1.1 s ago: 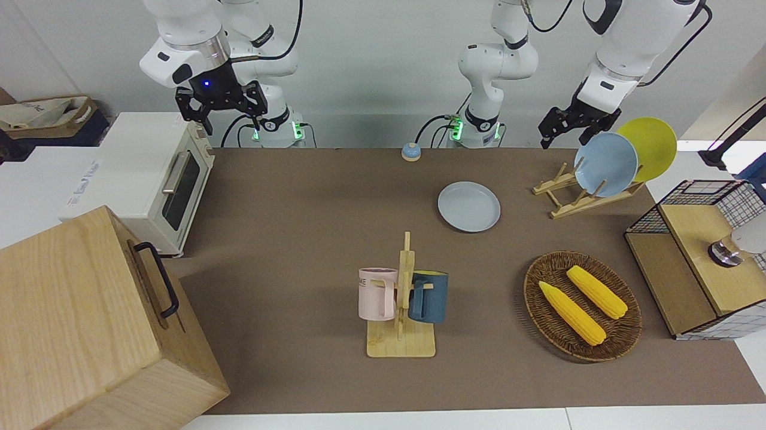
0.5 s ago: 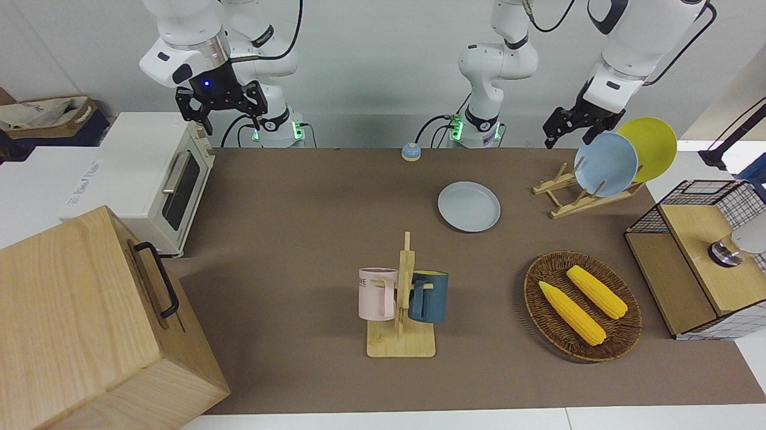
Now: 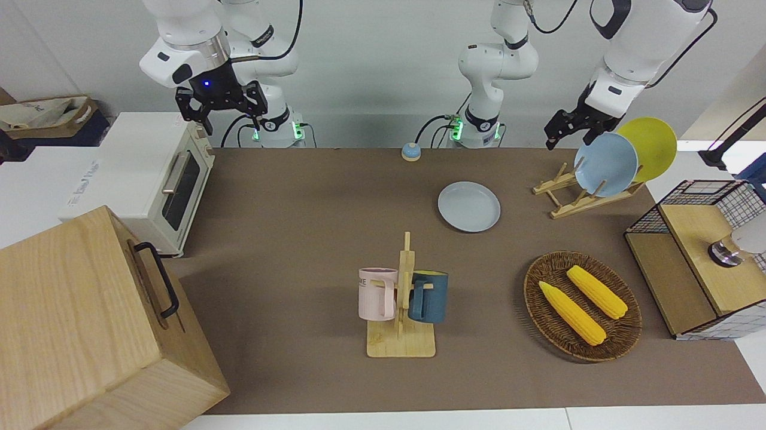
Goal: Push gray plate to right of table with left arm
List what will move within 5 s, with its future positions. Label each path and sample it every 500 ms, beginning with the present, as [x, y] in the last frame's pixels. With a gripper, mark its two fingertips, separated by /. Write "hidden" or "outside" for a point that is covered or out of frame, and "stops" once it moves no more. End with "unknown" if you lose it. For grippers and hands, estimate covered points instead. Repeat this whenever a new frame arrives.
gray plate: [469, 207] [469, 207] [469, 207] [469, 207] [469, 207] [468, 207] [465, 209] [454, 212] [411, 222] [367, 229] [352, 229]
robot's left gripper: [551, 147]/[585, 142] [534, 161]/[565, 157] [512, 186]/[539, 180] [489, 199]/[515, 193] [483, 206]/[506, 201] [493, 205]/[495, 204] [493, 205]/[494, 204] [474, 209]/[475, 208] [433, 213]/[434, 212] [386, 217]/[387, 216] [360, 215]/[361, 214]

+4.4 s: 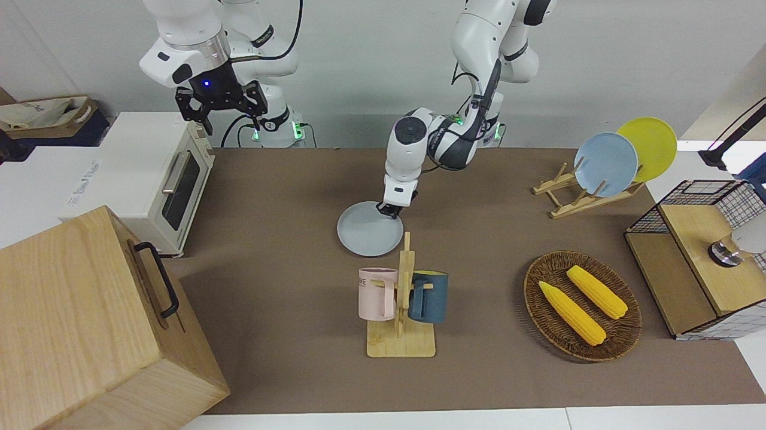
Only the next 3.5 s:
gray plate: [370, 229] [355, 229] [341, 228] stops
robot's left gripper: [394, 217]/[394, 216] [363, 215]/[364, 214] [359, 215]/[360, 214] [352, 223]/[371, 210] [352, 218]/[376, 202] [371, 197]/[399, 184] [429, 168]/[462, 156] [485, 142]/[522, 137]

